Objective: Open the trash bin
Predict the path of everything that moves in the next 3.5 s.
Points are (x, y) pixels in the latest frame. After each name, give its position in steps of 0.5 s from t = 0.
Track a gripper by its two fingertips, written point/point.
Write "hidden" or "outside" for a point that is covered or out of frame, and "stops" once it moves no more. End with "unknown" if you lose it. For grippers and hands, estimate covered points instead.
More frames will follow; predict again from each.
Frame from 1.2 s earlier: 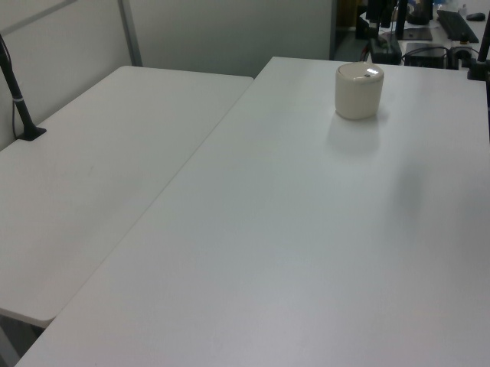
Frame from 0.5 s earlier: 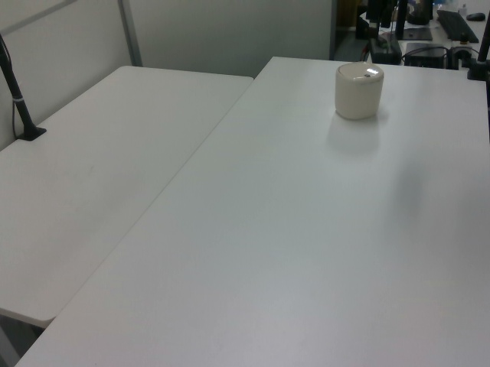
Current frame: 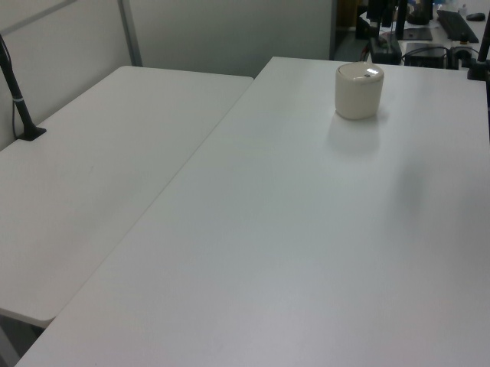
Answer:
gripper: (385, 28)/(373, 38) (387, 28)/(375, 37) (382, 31)/(379, 32) (368, 43)/(368, 43) (369, 56)/(369, 56) (366, 73)/(366, 73) (368, 65)/(368, 65) (379, 34)/(375, 36)

